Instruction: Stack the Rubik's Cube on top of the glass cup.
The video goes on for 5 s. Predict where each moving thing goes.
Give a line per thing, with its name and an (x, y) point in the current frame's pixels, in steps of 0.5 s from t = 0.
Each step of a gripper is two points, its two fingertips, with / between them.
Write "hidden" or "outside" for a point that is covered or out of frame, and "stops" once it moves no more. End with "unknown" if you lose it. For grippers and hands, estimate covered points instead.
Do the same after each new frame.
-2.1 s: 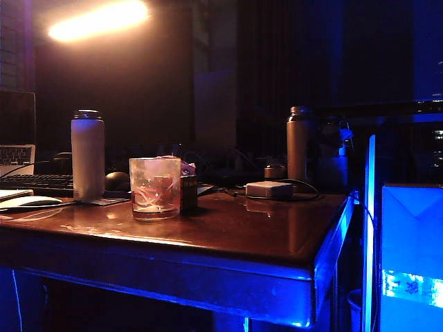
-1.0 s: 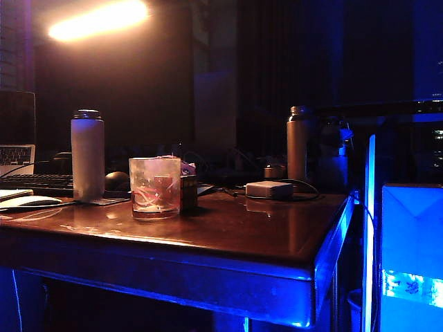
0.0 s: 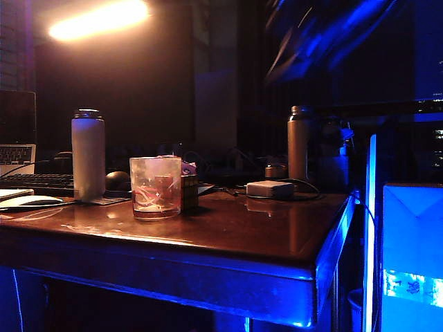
patterned glass cup: (156, 188) (156, 188) (156, 188) (154, 188) (137, 189) (128, 190) stops
robot's left gripper: outside outside outside outside outside outside outside outside (65, 6)/(65, 6) (108, 139)/(108, 139) (104, 191)/(104, 191)
robot's right gripper: (279, 68)/(279, 68) (220, 154)/(221, 155) (199, 171)/(200, 171) (185, 172)/(186, 172) (169, 169)/(170, 169) (159, 165)/(197, 165) (179, 164)/(210, 157) (168, 161)/(197, 155) (168, 179)/(196, 171) (165, 180)/(193, 173) (164, 180)/(193, 173)

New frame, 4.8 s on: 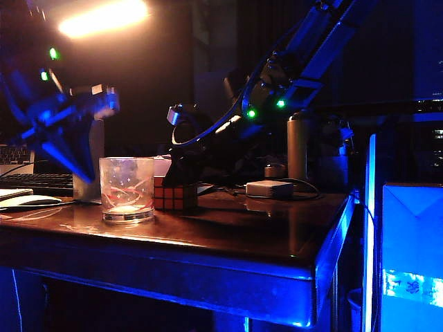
Rubik's Cube: (176, 192) (176, 192) (176, 192) (175, 193) (196, 182) (211, 143) (201, 119) (174, 103) (153, 126) (145, 138) (145, 143)
patterned glass cup: (127, 190) (132, 189) (136, 189) (137, 189) (139, 188) (144, 188) stops
robot's left gripper: (98, 185)/(98, 185) (113, 194)/(113, 194) (121, 192)/(121, 192) (122, 191)/(122, 191) (127, 187)/(127, 187) (169, 164)/(169, 164) (156, 66)/(156, 66) outside outside outside outside
robot's right gripper: (164, 180)/(193, 172) (164, 180)/(193, 172) (161, 196)/(190, 187) (162, 190)/(182, 183) (195, 178)/(217, 168) (204, 139)/(226, 130) (204, 112)/(227, 107) (165, 93)/(188, 99) (132, 110)/(157, 115) (134, 132)/(159, 134) (128, 131)/(164, 134)

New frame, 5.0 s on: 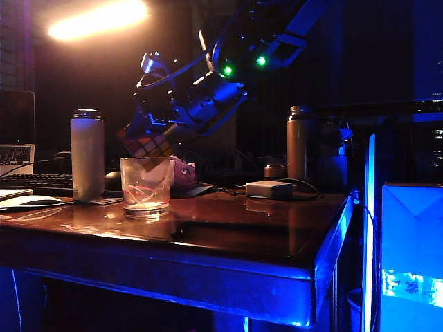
robot's right gripper: (128, 131)/(164, 133) (133, 96)/(169, 100) (226, 17)/(226, 17) outside outside outside outside outside outside outside outside

